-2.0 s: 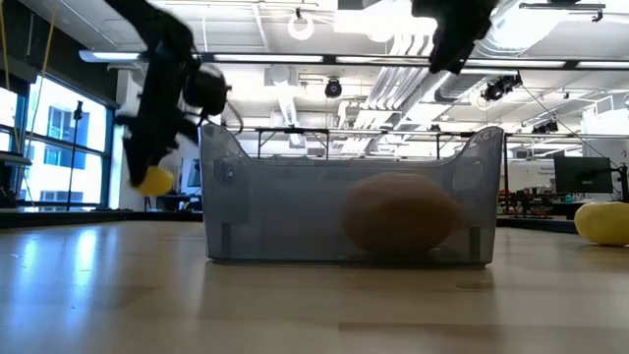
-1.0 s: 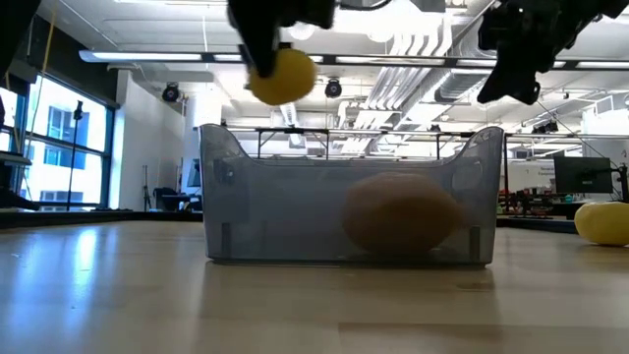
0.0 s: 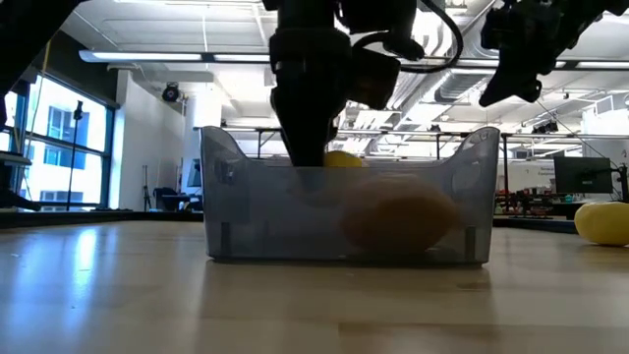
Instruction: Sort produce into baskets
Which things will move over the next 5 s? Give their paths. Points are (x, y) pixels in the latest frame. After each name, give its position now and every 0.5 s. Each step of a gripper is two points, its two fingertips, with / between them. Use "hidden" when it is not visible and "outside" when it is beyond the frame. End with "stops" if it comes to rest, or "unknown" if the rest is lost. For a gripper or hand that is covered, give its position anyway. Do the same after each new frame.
small yellow lemon: (327, 178) (322, 195) (317, 213) stops
large yellow lemon: (607, 223) (607, 223) (607, 223) (607, 223) (607, 223) (607, 223) (599, 217) (578, 201) (487, 111) (365, 143) (299, 180)
robot's left gripper: (307, 195)/(306, 189) (326, 171)/(328, 158) (405, 52)/(414, 26) (480, 41)/(490, 16) (454, 40)/(458, 24) (338, 53)/(339, 43) (270, 77)/(271, 70) (227, 86)/(227, 79) (199, 80)/(199, 73) (188, 84)/(188, 78) (179, 92)/(178, 86)
robot's right gripper: (481, 105)/(481, 105) (526, 123)/(531, 133) (575, 133)/(604, 146) (575, 148)/(609, 154) (572, 173)/(607, 177) (580, 198)/(620, 198) (580, 213)/(617, 210) (575, 209)/(588, 208) (478, 106)/(487, 114) (330, 100)/(339, 109) (296, 147)/(308, 156)

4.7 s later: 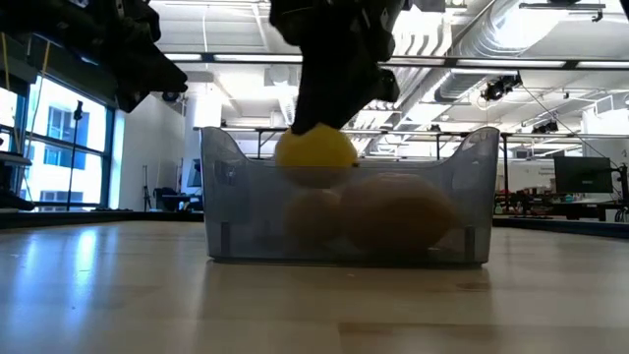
large yellow lemon: (316, 156) (287, 195) (271, 215) (263, 218) stops
robot's left gripper: (186, 88)/(186, 81) (164, 81)/(161, 72) (83, 60)/(82, 58) outside outside outside outside outside outside outside (234, 67)/(237, 35)
robot's right gripper: (308, 133)/(318, 140) (295, 144)/(313, 159) (301, 104)/(328, 132) (305, 109)/(331, 134) (312, 111)/(337, 136) (316, 113)/(341, 137) (317, 113)/(341, 137) (315, 114)/(340, 137) (328, 81)/(349, 109) (386, 49)/(398, 71) (447, 102)/(448, 104)

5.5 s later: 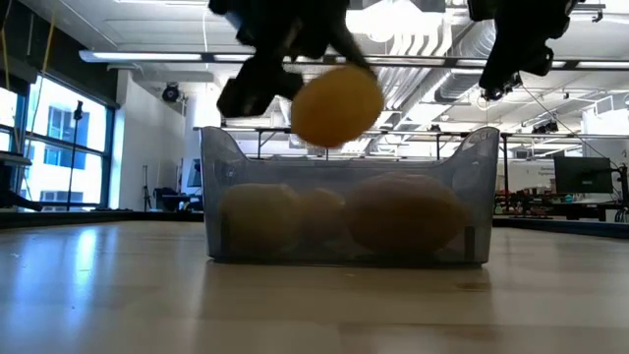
orange citrus fruit: (336, 105) (331, 147) (317, 210) stops
large oval orange-brown produce: (407, 214) (407, 214) (424, 215) stops
robot's left gripper: (339, 115)/(363, 84) (324, 159)/(362, 124) (315, 132)/(352, 89) (374, 113)/(375, 112) (425, 36)/(425, 36) (414, 43)/(414, 43) (320, 85)/(320, 85) (219, 109)/(219, 109) (183, 117)/(183, 117) (172, 108)/(172, 108) (173, 148)/(173, 148)
robot's right gripper: (482, 89)/(482, 89) (482, 88)/(482, 88) (484, 90)/(484, 90) (474, 84)/(474, 84) (424, 68)/(424, 68) (421, 83)/(421, 83) (434, 98)/(434, 98) (460, 129)/(460, 129) (478, 123)/(478, 123) (477, 111)/(477, 111) (474, 136)/(474, 136)

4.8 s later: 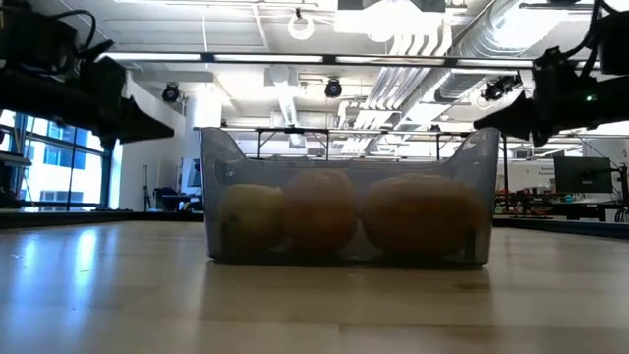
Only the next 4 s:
robot's left gripper: (174, 133)/(174, 133) (180, 130)/(180, 130) (181, 97)/(181, 97) stops

